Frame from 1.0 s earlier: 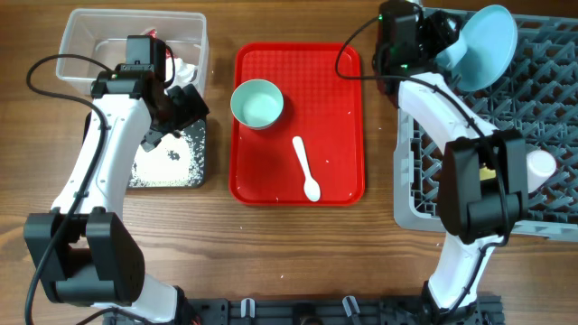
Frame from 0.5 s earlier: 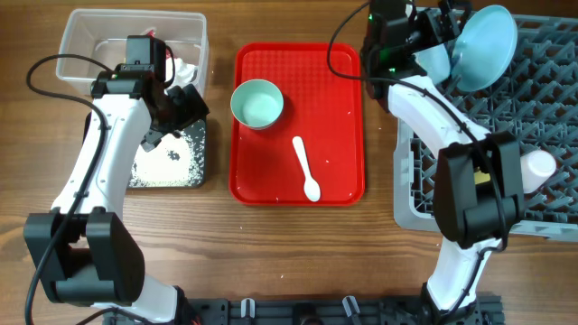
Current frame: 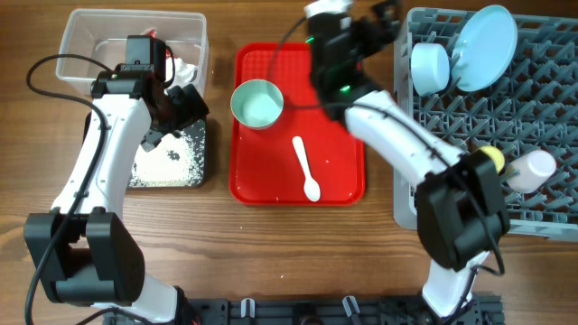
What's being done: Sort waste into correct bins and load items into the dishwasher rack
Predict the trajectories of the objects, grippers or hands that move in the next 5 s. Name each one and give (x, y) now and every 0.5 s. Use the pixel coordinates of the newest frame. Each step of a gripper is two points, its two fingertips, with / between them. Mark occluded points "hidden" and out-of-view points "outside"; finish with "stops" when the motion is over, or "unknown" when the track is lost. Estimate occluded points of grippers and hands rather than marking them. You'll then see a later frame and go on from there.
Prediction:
mint green bowl: (256, 104) (256, 104) (265, 107) (309, 97) (403, 82) (489, 88) (465, 102) (441, 115) (435, 120) stops
robot's right gripper: (357, 24)/(393, 4) (252, 91)/(291, 80) (286, 99)/(297, 97) (308, 97)/(308, 97) (467, 106)/(468, 106) (502, 78)/(502, 78) (479, 89)/(480, 89) (427, 102)/(453, 73) (375, 106)/(412, 85) (302, 176)/(322, 165) (301, 176)/(302, 176)

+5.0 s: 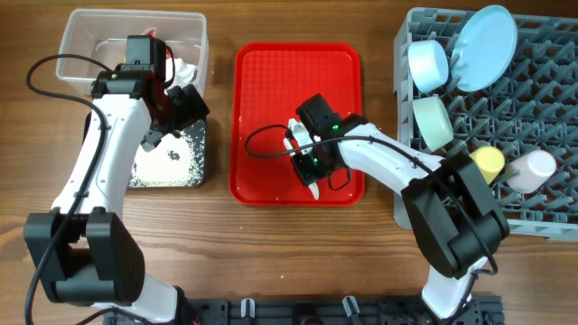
white plastic spoon: (305, 169) (448, 50) (507, 142) (502, 138) stops
robot's left gripper: (162, 137)/(200, 114) (162, 137)/(200, 114) (162, 137)/(200, 114) (162, 137)/(200, 113) (162, 137)/(200, 114) (162, 137)/(200, 114) (162, 137)/(200, 114) (155, 133)/(194, 108) (120, 160)/(159, 140) (141, 181)/(177, 166) (141, 181)/(177, 166)
robot's right gripper: (301, 176)/(302, 176) (434, 77)/(435, 78) (524, 111)/(517, 147) (545, 73)/outside (511, 124)/(562, 150) (430, 158)/(486, 155) (408, 169)/(460, 161) stops

